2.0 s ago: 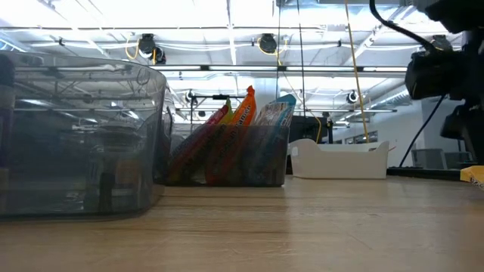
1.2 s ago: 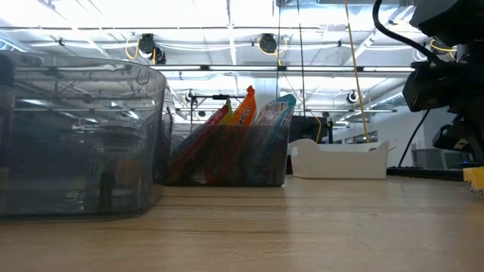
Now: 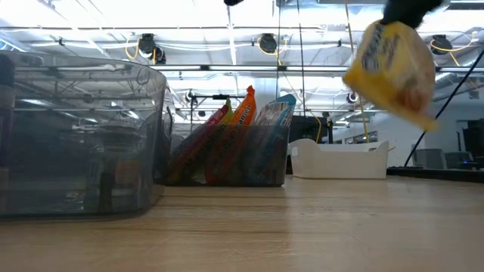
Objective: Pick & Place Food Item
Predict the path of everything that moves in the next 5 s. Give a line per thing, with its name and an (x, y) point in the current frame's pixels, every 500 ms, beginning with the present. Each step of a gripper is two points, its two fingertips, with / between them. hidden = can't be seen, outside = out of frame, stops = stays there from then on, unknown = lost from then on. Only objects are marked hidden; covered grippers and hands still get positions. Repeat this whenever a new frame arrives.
yellow Maruchan ramen packet: (393, 73) (333, 38) (300, 14) (295, 5) (293, 5) (292, 6) (297, 3) (303, 0) (300, 1) (301, 9) (311, 21)
robot's right gripper: (381, 25)/(381, 25) outside outside outside outside outside outside outside outside outside outside

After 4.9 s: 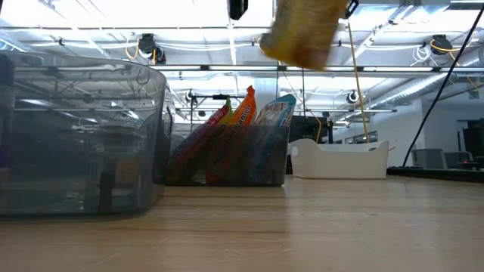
yellow Maruchan ramen packet: (306, 23) (334, 12) (306, 0) (310, 0) (310, 0) (302, 0) (294, 0) (267, 0) (213, 1) (199, 26) (211, 30)
robot's left gripper: outside outside outside outside outside outside outside outside outside outside (232, 23)/(232, 23)
robot's right gripper: outside outside outside outside outside outside outside outside outside outside/(319, 4) outside/(316, 4)

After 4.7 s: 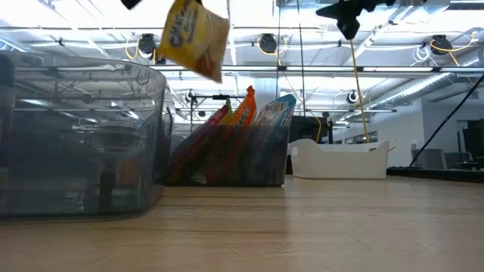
yellow Maruchan ramen packet: (194, 36) (222, 27) (250, 17) (275, 10) (286, 14) (298, 8) (293, 9) (289, 15) (289, 16) (290, 16) (265, 20)
robot's left gripper: (201, 7)/(201, 7) outside outside outside outside outside outside outside outside outside outside
robot's right gripper: outside/(317, 12) outside/(310, 11) outside outside outside outside outside outside outside outside outside

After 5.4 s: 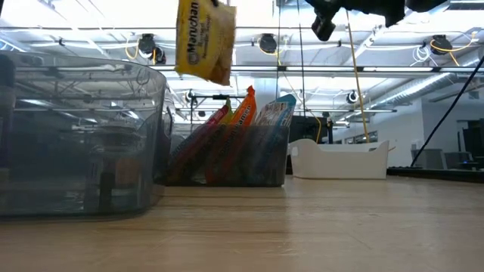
yellow Maruchan ramen packet: (206, 39) (184, 56) (177, 77) (181, 94) (188, 119) (193, 135) stops
robot's left gripper: (219, 6)/(219, 6) (192, 19)/(192, 19) (183, 51)/(183, 51) (184, 68)/(184, 68) (201, 103)/(201, 103) (217, 110)/(219, 110) (226, 92)/(230, 90) (232, 80)/(244, 72) outside outside (227, 27)/(228, 19)
robot's right gripper: outside outside outside outside outside outside outside outside (307, 5)/(301, 26) (296, 31)/(295, 47) (295, 23)/(296, 38)

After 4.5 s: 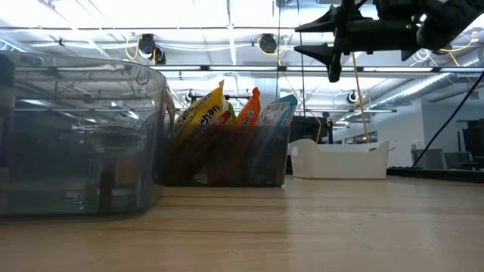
robot's left gripper: outside (227, 27)/(228, 19) (232, 73)/(234, 65) (230, 69)/(234, 56) (235, 96)/(236, 89) (235, 113)/(236, 108) (236, 128)/(237, 124) (236, 127)/(238, 123) (236, 120)/(237, 116) (233, 122)/(233, 117) (233, 127)/(232, 123)
robot's right gripper: (296, 31)/(295, 47) (295, 23)/(296, 38) (288, 24)/(289, 38) (288, 24)/(289, 38) (288, 32)/(290, 45) (288, 30)/(289, 44) (288, 31)/(289, 45) stops

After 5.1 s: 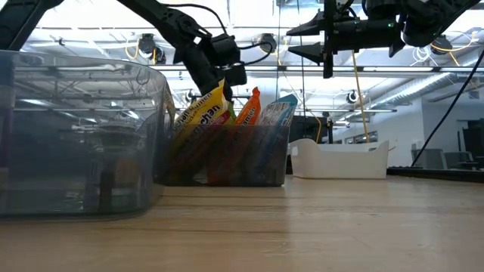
robot's left gripper: (233, 131)/(232, 127) (231, 137)/(230, 135) (223, 132)/(224, 134) (207, 102)/(213, 101) (176, 107)/(197, 101) (173, 126)/(204, 122) (186, 135)/(218, 130) (184, 155)/(217, 154) (187, 169)/(217, 168) (193, 169)/(212, 168) (181, 153)/(200, 154)
robot's right gripper: (288, 35)/(289, 48) (288, 37)/(289, 51) (288, 38)/(290, 51) (288, 38)/(290, 51) (288, 36)/(289, 50) (290, 34)/(289, 47) (298, 32)/(295, 46) (300, 34)/(296, 49) stops

